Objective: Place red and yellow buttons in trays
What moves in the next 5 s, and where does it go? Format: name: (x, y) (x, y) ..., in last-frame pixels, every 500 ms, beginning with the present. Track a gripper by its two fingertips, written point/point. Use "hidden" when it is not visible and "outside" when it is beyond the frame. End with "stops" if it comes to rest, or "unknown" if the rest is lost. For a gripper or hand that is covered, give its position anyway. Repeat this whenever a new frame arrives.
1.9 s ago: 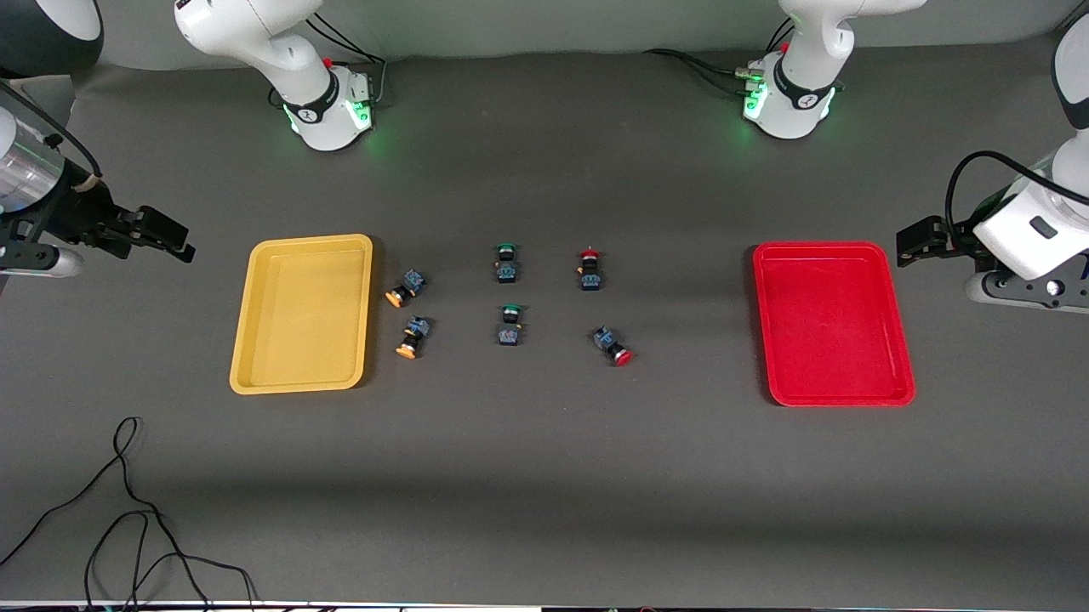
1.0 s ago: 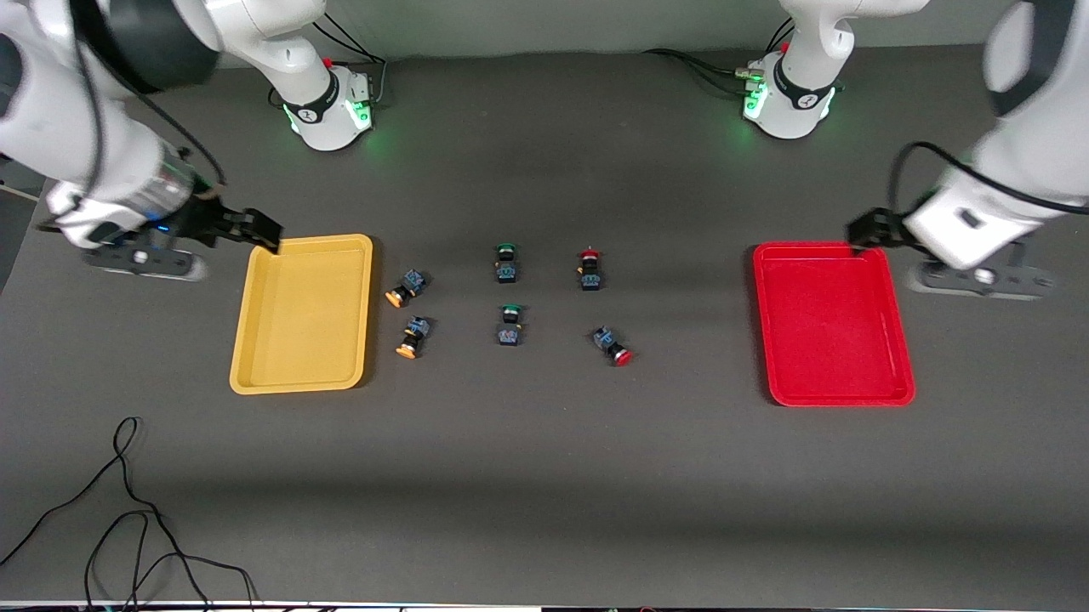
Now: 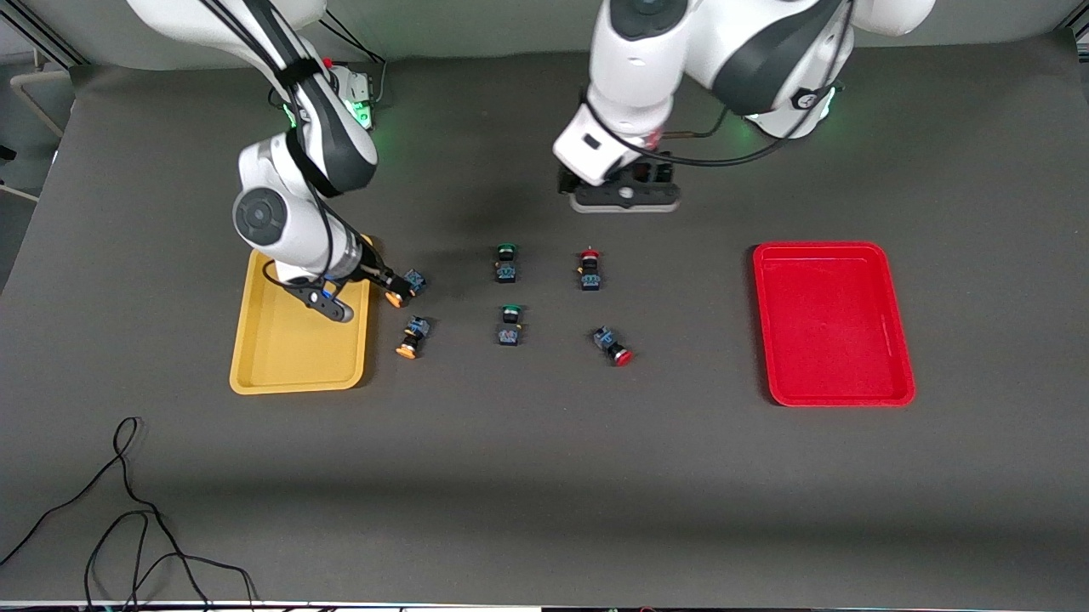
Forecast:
yellow button: (405, 287) (405, 287) (405, 287) (405, 287) (378, 269) (296, 267) (287, 279) (298, 286) stops
red button: (589, 269) hidden hidden hidden hidden hidden hidden hidden hidden hidden (813, 328)
robot's left gripper: (582, 204)/(640, 203) (555, 230)/(607, 230) (565, 255)/(610, 254) (569, 270)/(610, 269) (578, 273)/(595, 272) (590, 265)/(610, 263) (726, 281)/(747, 278) (818, 310)/(837, 309) (800, 326)/(822, 326) (831, 305)/(886, 304) (765, 309)/(818, 305)
robot's right gripper: (367, 265)/(404, 286) (385, 278)/(416, 303) (391, 277)/(420, 302) (403, 283)/(416, 294) (376, 268)/(390, 280) (292, 262)/(306, 274) (283, 276)/(296, 288) (296, 282)/(308, 293) (286, 273)/(314, 299) (259, 278)/(288, 305) (246, 289)/(277, 319)

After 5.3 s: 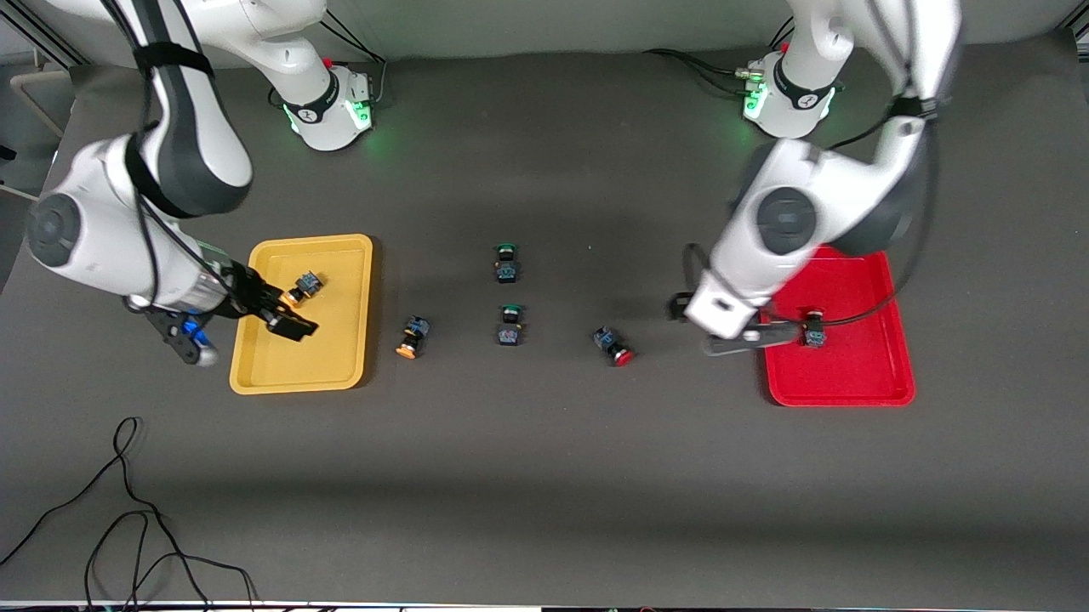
yellow button: (412, 337) (412, 337) (412, 337) (412, 338) (404, 339) (369, 333) (317, 325) stops
red button: (613, 345) hidden hidden hidden hidden (789, 317) (863, 314) (856, 320) stops
robot's left gripper: (681, 319)/(732, 309) (597, 344)/(638, 322) (598, 355)/(634, 336) (605, 359)/(620, 351) (646, 346)/(663, 338) (802, 320)/(822, 317) (861, 327)/(880, 327) (847, 328)/(871, 330) (894, 313)/(953, 316) (943, 266)/(1012, 270) (914, 247)/(985, 254)
robot's right gripper: (282, 298)/(315, 329) (316, 319)/(347, 351) (372, 315)/(405, 342) (395, 317)/(428, 341) (414, 326)/(427, 335) (377, 320)/(389, 329) (311, 314)/(323, 323) (326, 315)/(337, 323) (313, 317)/(336, 331) (262, 298)/(300, 319) (172, 227)/(225, 241)

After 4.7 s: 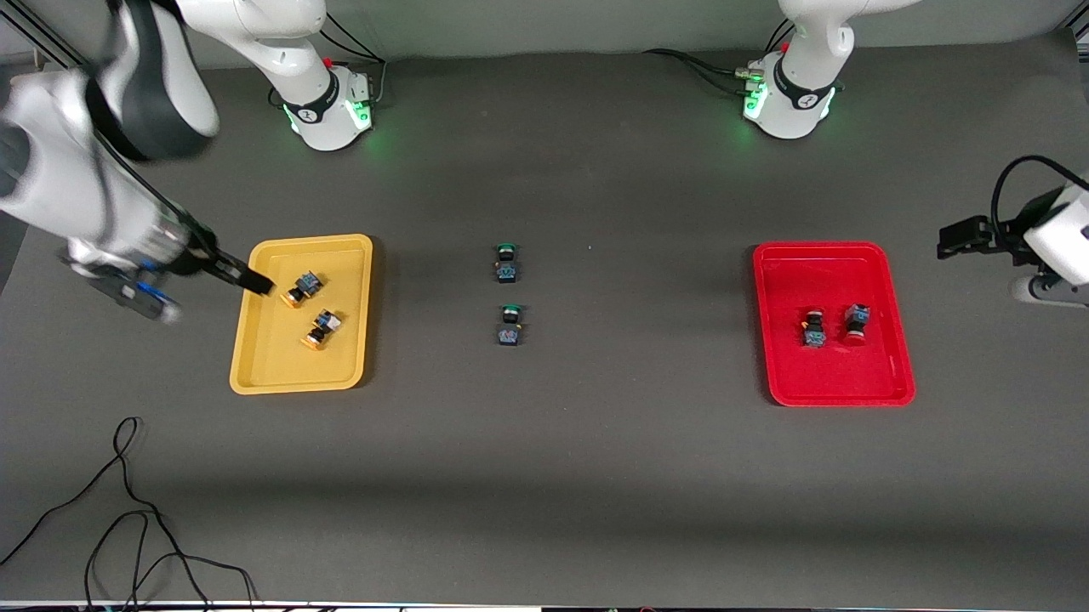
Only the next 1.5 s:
robot's left gripper: (942, 252)/(1012, 258) (912, 243)/(984, 249) stops
robot's right gripper: (225, 265)/(268, 287) (154, 209)/(213, 215) (150, 212)/(210, 212) (143, 220)/(205, 215)

